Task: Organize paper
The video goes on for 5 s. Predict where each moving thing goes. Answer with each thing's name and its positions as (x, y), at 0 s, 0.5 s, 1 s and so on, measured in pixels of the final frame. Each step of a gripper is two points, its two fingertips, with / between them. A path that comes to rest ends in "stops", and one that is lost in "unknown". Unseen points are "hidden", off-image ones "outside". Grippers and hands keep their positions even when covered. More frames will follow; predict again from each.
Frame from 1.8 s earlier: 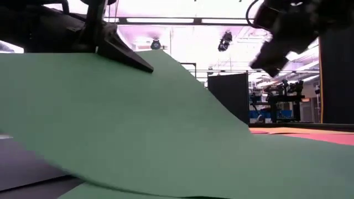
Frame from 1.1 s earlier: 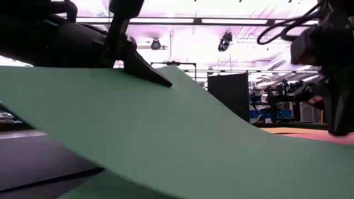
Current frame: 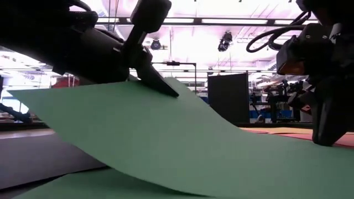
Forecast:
green paper sheet: (185, 144) (185, 145) (183, 148) (180, 152) (203, 144) (205, 166) (205, 166) (207, 166) (210, 165) (208, 163) (196, 157)
stack of green paper: (202, 174) (202, 174) (204, 174) (207, 174) (210, 172) hidden hidden hidden hidden (213, 168) (204, 162)
dark gray paper sheet: (64, 154) (64, 154) (64, 154) (64, 154) (65, 151) (59, 147) (50, 139) (47, 137) stops
dark gray paper sheet: (72, 166) (72, 166) (72, 165) (72, 165) (71, 163) (68, 154) (65, 140) (64, 138) stops
robot's left gripper: (178, 97)/(178, 97) (178, 101)/(178, 101) (177, 102)/(177, 102) (178, 102)/(178, 101) (124, 64)/(124, 63) (71, 145)/(71, 145) (60, 132)/(60, 132) (101, 86)/(101, 86) (192, 80)/(192, 80) (190, 158)/(190, 158) (168, 134)/(168, 134)
robot's right gripper: (321, 148)/(321, 148) (320, 134)/(320, 134) (317, 134)/(317, 134) (337, 156)/(337, 156) (345, 160)/(345, 160) (345, 161)/(345, 161) (349, 161)/(349, 161) (347, 144)/(347, 144) (324, 98)/(324, 98) (347, 107)/(347, 107) (347, 123)/(347, 123)

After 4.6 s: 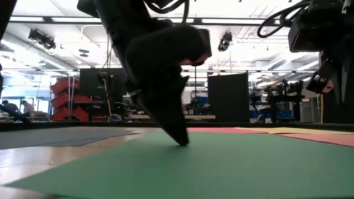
green paper sheet: (207, 163) (194, 156) (194, 156) (199, 156) (204, 156) (211, 159) (225, 165) (230, 166) stops
stack of green paper: (213, 168) (202, 160) (202, 160) (203, 160) (204, 159) (210, 162) (221, 167) hidden hidden hidden hidden
robot's left gripper: (179, 161)/(179, 161) (169, 108)/(169, 108) (96, 106)/(96, 106) (66, 158)/(66, 158) (98, 153)/(98, 153) (84, 157)/(84, 157) (74, 158)/(74, 158) (145, 127)/(145, 127) (183, 114)/(183, 114) (188, 114)/(188, 114) (190, 127)/(190, 127)
robot's right gripper: (347, 107)/(347, 107) (346, 124)/(346, 124) (351, 153)/(351, 153) (348, 154)/(348, 154) (333, 149)/(333, 149) outside outside outside outside outside outside

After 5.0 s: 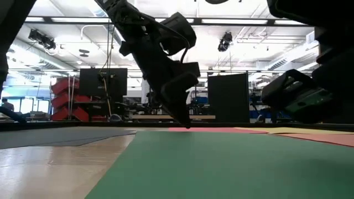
green paper sheet: (230, 166) (228, 166) (228, 166) (228, 166) (228, 166) (228, 166) (228, 166) (228, 166) (225, 165) (220, 162) (220, 163)
robot's left gripper: (190, 127)/(190, 127) (189, 132)/(189, 132) (189, 136)/(189, 136) (189, 135)/(189, 135) (191, 113)/(191, 113) (181, 68)/(181, 68) (170, 97)/(170, 97) (164, 127)/(164, 127) (158, 154)/(158, 154) (160, 155)/(160, 155) (158, 157)/(158, 157)
robot's right gripper: outside outside outside outside outside (310, 94)/(310, 94) (289, 123)/(289, 123) (251, 124)/(251, 124) (255, 144)/(255, 144) (267, 147)/(267, 147) (273, 148)/(273, 148)

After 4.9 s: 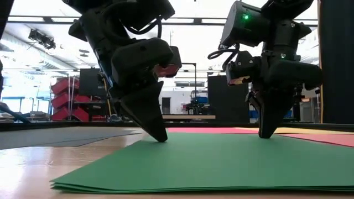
green paper sheet: (218, 163) (224, 163) (233, 163) (236, 163) (234, 162) (231, 159) (230, 158) (231, 158) (236, 157) (242, 155) (243, 154)
stack of green paper: (218, 165) (224, 166) (233, 166) (236, 165) (234, 165) (231, 162) (230, 160) (231, 161) (236, 160) (242, 157) (243, 157)
robot's left gripper: (158, 157)/(158, 157) (167, 154)/(167, 154) (174, 149)/(174, 149) (176, 148)/(176, 148) (174, 144)/(174, 144) (171, 120)/(172, 119) (159, 89)/(160, 89) (155, 82)/(156, 81) (155, 82)/(156, 81) (155, 82)/(156, 81) (118, 85)/(118, 85)
robot's right gripper: (273, 148)/(273, 148) (278, 148)/(278, 148) (279, 145)/(279, 145) (280, 131)/(280, 131) (280, 131)/(280, 131) (279, 130)/(279, 130) (252, 130)/(252, 130) (260, 140)/(260, 140) (268, 141)/(268, 141) (269, 132)/(269, 132) (207, 92)/(207, 92)

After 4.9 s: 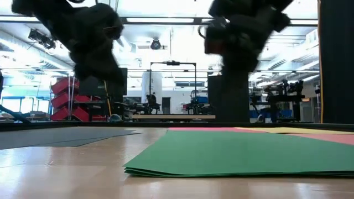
dark gray paper sheet: (47, 137) (47, 137) (49, 138) (53, 140) (55, 142) stops
dark gray paper sheet: (64, 138) (64, 138) (70, 138) (83, 138) (88, 138) stops
robot's left gripper: (126, 86)/(127, 85) (89, 99)/(89, 99) (49, 126)/(49, 126) (81, 133)/(81, 133) (92, 122)/(92, 122) (59, 117)/(59, 117) (31, 133)/(31, 133) (33, 133)/(33, 133) (34, 133)/(34, 133) (57, 113)/(57, 113) (107, 94)/(107, 94)
robot's right gripper: (220, 101)/(220, 101) (149, 93)/(149, 93) (146, 101)/(146, 101) (154, 108)/(154, 108) (162, 110)/(162, 110) (159, 120)/(159, 120) (158, 129)/(158, 129) (151, 123)/(151, 123) (158, 126)/(158, 126) (168, 125)/(168, 125) (138, 107)/(138, 107)

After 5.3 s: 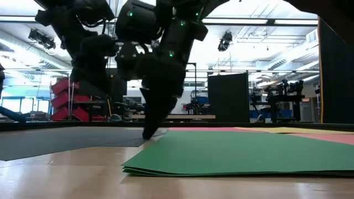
dark gray paper sheet: (88, 138) (86, 139) (79, 141) stops
robot's left gripper: (109, 94)/(109, 94) (88, 138)/(88, 138) (73, 134)/(73, 134) (57, 104)/(57, 104) (35, 115)/(35, 115) (7, 122)/(7, 122) (9, 124)/(9, 124) (11, 134)/(11, 134) (13, 134)/(13, 134) (13, 135)/(13, 135) (19, 134)/(19, 134)
robot's right gripper: (148, 137)/(148, 137) (141, 129)/(141, 129) (137, 126)/(137, 126) (148, 125)/(148, 125) (148, 126)/(148, 126) (147, 126)/(147, 126) (151, 128)/(151, 128) (157, 133)/(157, 133) (153, 134)/(153, 134) (151, 130)/(151, 130) (156, 121)/(156, 121)

